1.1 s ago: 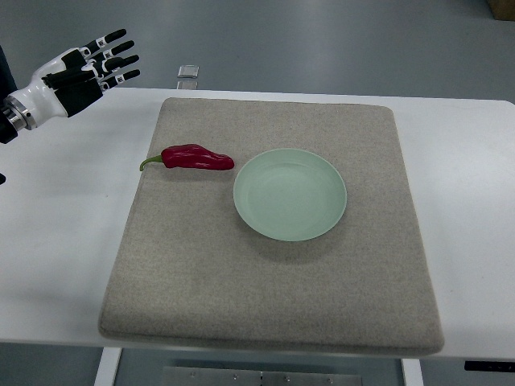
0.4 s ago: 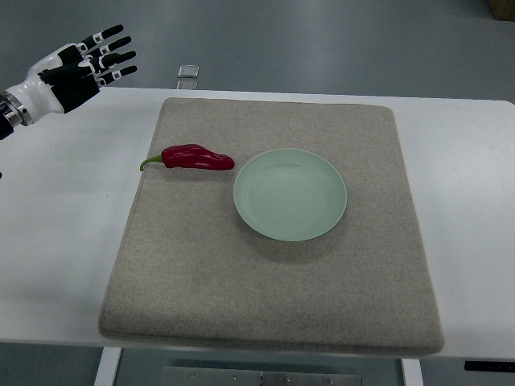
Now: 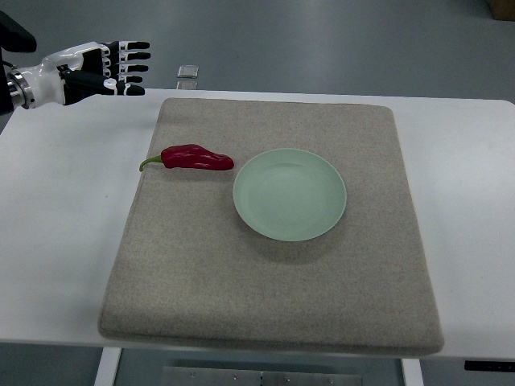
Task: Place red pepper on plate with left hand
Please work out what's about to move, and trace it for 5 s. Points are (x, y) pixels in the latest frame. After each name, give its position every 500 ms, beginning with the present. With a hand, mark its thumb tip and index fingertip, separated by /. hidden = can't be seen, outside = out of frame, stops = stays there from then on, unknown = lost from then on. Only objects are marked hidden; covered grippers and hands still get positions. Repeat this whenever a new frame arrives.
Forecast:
red pepper: (192, 158) (192, 158) (192, 158) (192, 158) (192, 159) (186, 148) (188, 109) (221, 104) (271, 163) (280, 176) (286, 178)
black and white robot hand: (144, 92)/(150, 45) (160, 128)/(175, 83) (176, 159)/(200, 116) (187, 175)/(214, 139) (191, 172)/(210, 148) (187, 158)/(201, 142) (187, 120)/(202, 104) (219, 115)/(235, 98) (268, 175)/(286, 160) (274, 187)/(296, 161) (265, 180)/(300, 119)

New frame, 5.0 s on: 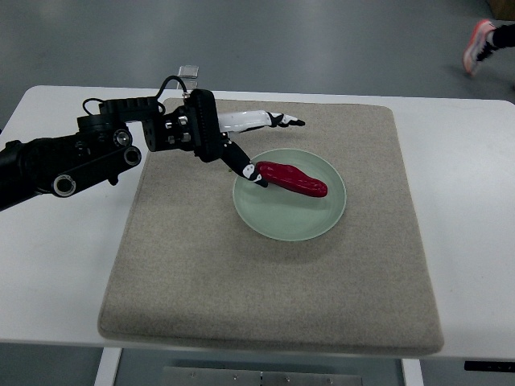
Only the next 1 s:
black and white robot hand: (267, 186)/(305, 124) (238, 104)/(238, 50) (208, 74)/(208, 39)

